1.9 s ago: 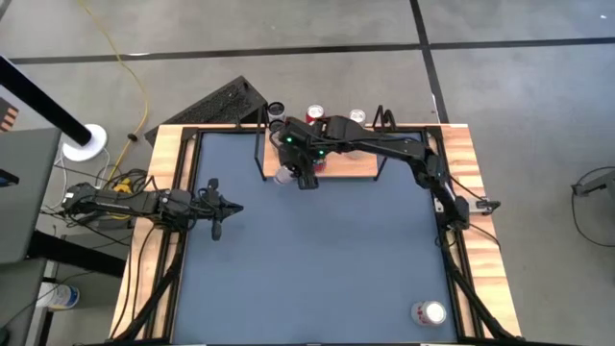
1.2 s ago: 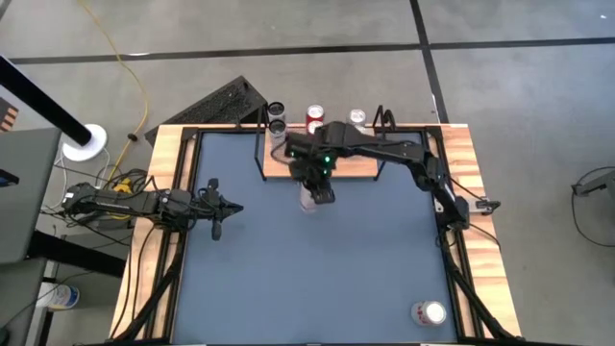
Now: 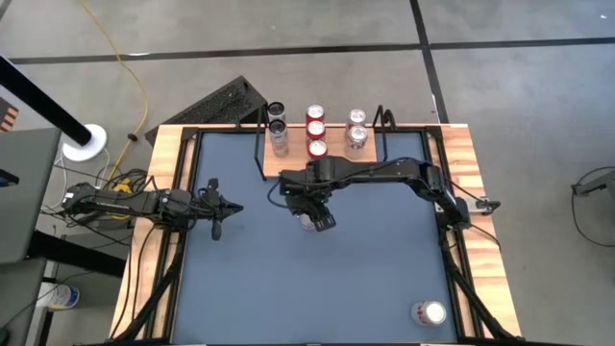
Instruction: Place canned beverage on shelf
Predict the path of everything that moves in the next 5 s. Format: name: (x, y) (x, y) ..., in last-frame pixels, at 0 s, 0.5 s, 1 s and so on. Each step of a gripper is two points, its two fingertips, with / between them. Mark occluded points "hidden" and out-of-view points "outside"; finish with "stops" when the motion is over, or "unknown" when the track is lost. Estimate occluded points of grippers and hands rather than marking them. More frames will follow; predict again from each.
robot's right gripper: (313, 217)/(307, 201) (314, 215)/(306, 196) (319, 208)/(311, 186) (354, 225)/(344, 200) (353, 235)/(349, 212) (358, 248)/(355, 225) (358, 246)/(356, 223) (351, 236)/(351, 214) stops

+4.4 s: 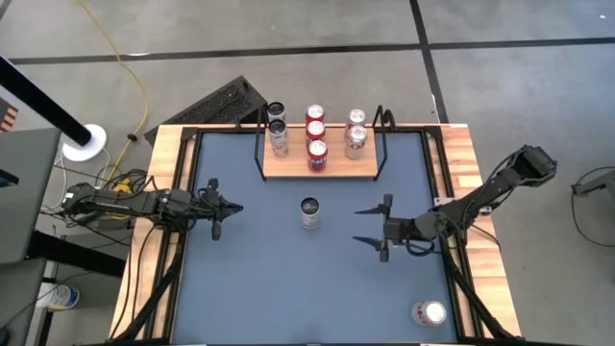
slim silver can with black top: (309, 213) (309, 213) (309, 213) (309, 213) (309, 213) (309, 213) (309, 213) (309, 216) (313, 219) (325, 211) (324, 212)
robot's right gripper: (353, 236)/(355, 213) (353, 236)/(355, 213) (353, 243)/(352, 220) (330, 230)/(329, 207) (319, 220)/(317, 199) (314, 216)/(310, 196) (306, 217)/(301, 198) (304, 216)/(301, 202) (310, 218)/(311, 205) (318, 217)/(322, 203) (317, 220)/(318, 202)

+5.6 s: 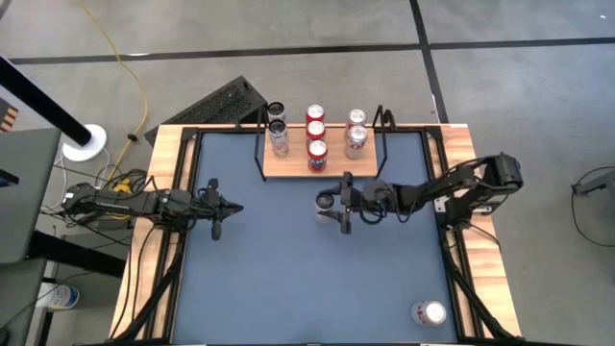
slim silver can with black top: (325, 209) (321, 209) (322, 207) (320, 206) (320, 199) stops
robot's right gripper: (319, 210)/(321, 193) (316, 210)/(316, 193) (317, 209)/(317, 191) (315, 209)/(315, 191) (316, 203)/(317, 183) (318, 206)/(316, 186) (317, 202)/(316, 182) stops

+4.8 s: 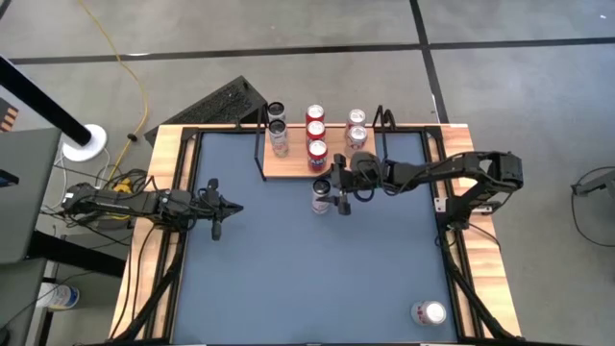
robot's right gripper: (317, 197)/(316, 178) (319, 199)/(317, 181) (320, 200)/(317, 182) (320, 200)/(318, 176) (337, 196)/(333, 171) (328, 194)/(323, 170) (324, 195)/(318, 173) (333, 200)/(322, 177) (325, 205)/(314, 183) stops

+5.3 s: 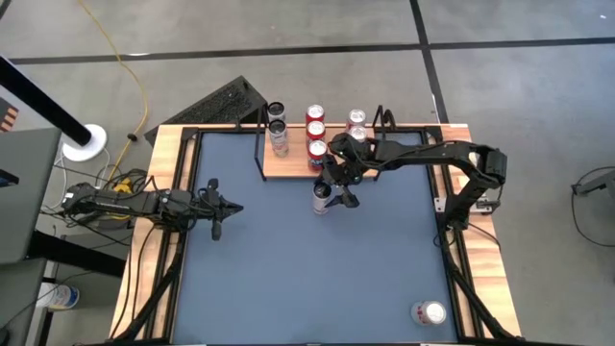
slim silver can with black top: (322, 198) (307, 184) (293, 170) (280, 161) stops
robot's right gripper: (324, 206)/(314, 185) (317, 197)/(312, 185) (292, 173)/(292, 159) (275, 160)/(277, 148) (276, 153)/(278, 142) (274, 154)/(277, 143) stops

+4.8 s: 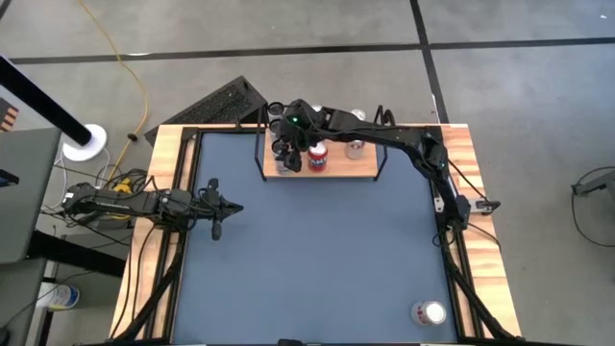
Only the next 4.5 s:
robot's right gripper: (276, 158)/(279, 144) (270, 154)/(274, 139) (272, 152)/(276, 136) (275, 149)/(279, 133) (323, 195)/(322, 177) (370, 282)/(365, 261) (395, 316)/(400, 293) (420, 324)/(436, 310) (423, 321)/(441, 308) (430, 322)/(446, 308)

